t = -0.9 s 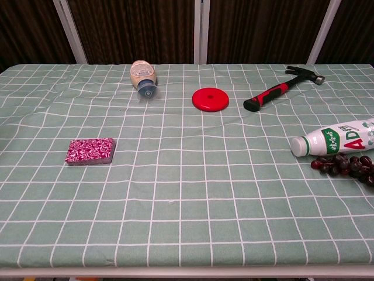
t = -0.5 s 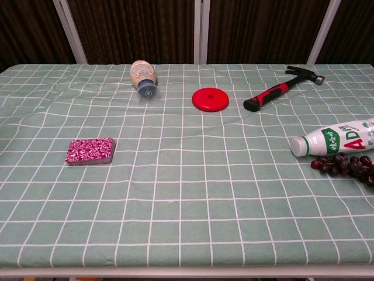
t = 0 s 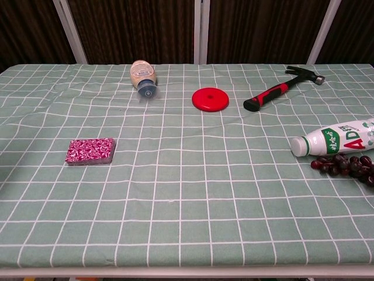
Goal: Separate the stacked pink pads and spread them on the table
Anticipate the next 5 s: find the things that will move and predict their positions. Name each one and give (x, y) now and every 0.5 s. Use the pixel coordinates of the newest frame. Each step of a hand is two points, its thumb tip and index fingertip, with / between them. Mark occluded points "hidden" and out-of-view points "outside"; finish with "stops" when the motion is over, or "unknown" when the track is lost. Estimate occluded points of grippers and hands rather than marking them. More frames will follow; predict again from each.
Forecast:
pink patterned pad: (91, 150) (91, 150) (91, 150) (91, 150) (91, 150) (91, 150) (91, 147) (91, 143) (77, 126) (74, 123) (75, 123)
left robot hand: outside (56, 172)/(88, 107) (76, 168)/(103, 113) (85, 165)/(108, 117) (86, 166)/(109, 121) (88, 163)/(109, 124) (89, 161)/(108, 123) (90, 156)/(104, 125) (76, 139)/(88, 111) (71, 129)/(81, 99) (78, 136)/(90, 103)

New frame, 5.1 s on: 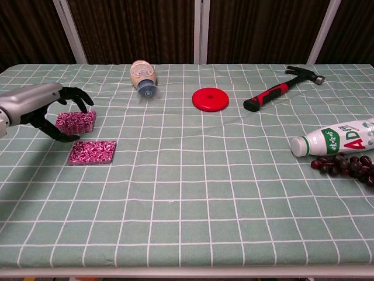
pink patterned pad: (92, 152) (92, 152) (92, 152) (92, 152) (93, 152) (93, 150) (94, 146) (120, 127) (144, 129) (154, 129) (154, 129)
left robot hand: (80, 138)/(93, 105) (86, 160)/(102, 126) (90, 164)/(104, 128) (90, 167)/(103, 131) (92, 165)/(104, 130) (93, 163)/(103, 131) (95, 159)/(104, 127) (120, 139)/(129, 108) (142, 136)/(152, 102) (136, 131)/(147, 88) (65, 129)/(79, 76)

